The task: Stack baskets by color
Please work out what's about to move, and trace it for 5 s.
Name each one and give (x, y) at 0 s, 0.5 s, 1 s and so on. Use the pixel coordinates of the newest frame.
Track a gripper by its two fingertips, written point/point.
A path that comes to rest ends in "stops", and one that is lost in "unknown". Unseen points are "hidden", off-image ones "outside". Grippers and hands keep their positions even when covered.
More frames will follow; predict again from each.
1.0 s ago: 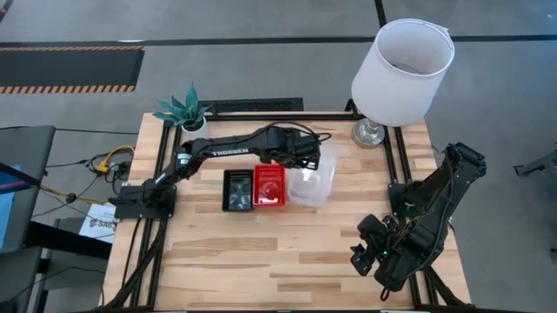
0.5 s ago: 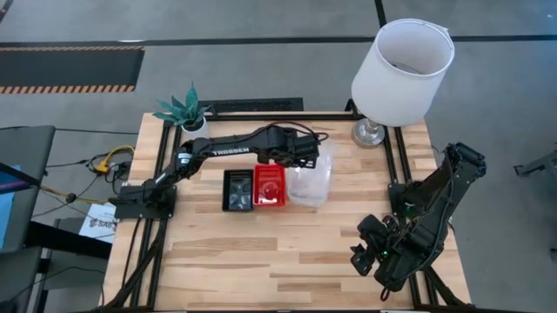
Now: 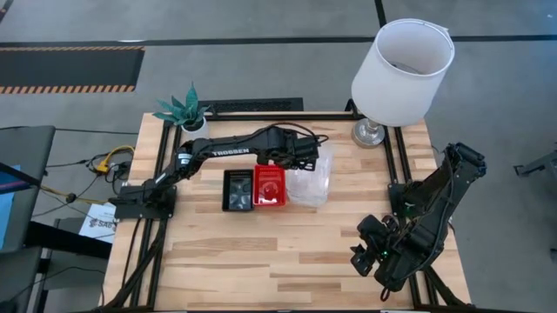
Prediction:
robot's left gripper: (291, 162)/(291, 162) (293, 162)/(293, 162) (293, 161)/(293, 161) (295, 167)/(295, 167) (295, 166)/(295, 166) (293, 166)/(297, 167) (293, 164)/(303, 167) (285, 160)/(295, 164) (239, 133)/(245, 142) (205, 128)/(205, 140) (187, 165)/(178, 175)
robot's right gripper: (352, 248)/(361, 237) (352, 248)/(361, 237) (352, 248)/(361, 237) (352, 249)/(361, 237) (354, 250)/(362, 238) (354, 250)/(362, 238) (353, 251)/(362, 239) (348, 238)/(355, 225) (370, 172)/(373, 155) (385, 161)/(383, 148) (405, 175)/(394, 161)

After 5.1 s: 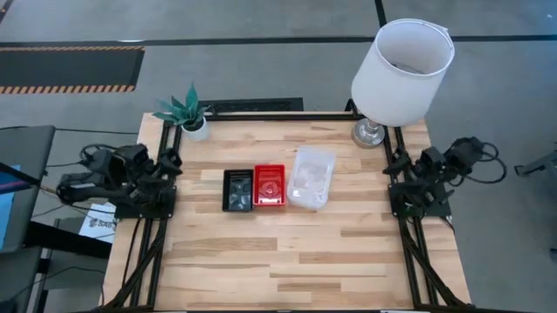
robot's left gripper: (183, 171)/(173, 181) (202, 187)/(194, 197) (217, 189)/(213, 199) (219, 183)/(217, 193) (219, 180)/(217, 190) stops
robot's right gripper: (396, 186)/(385, 172) (377, 216)/(366, 202) (355, 200)/(352, 187) (353, 202)/(349, 188) (354, 206)/(349, 192) stops

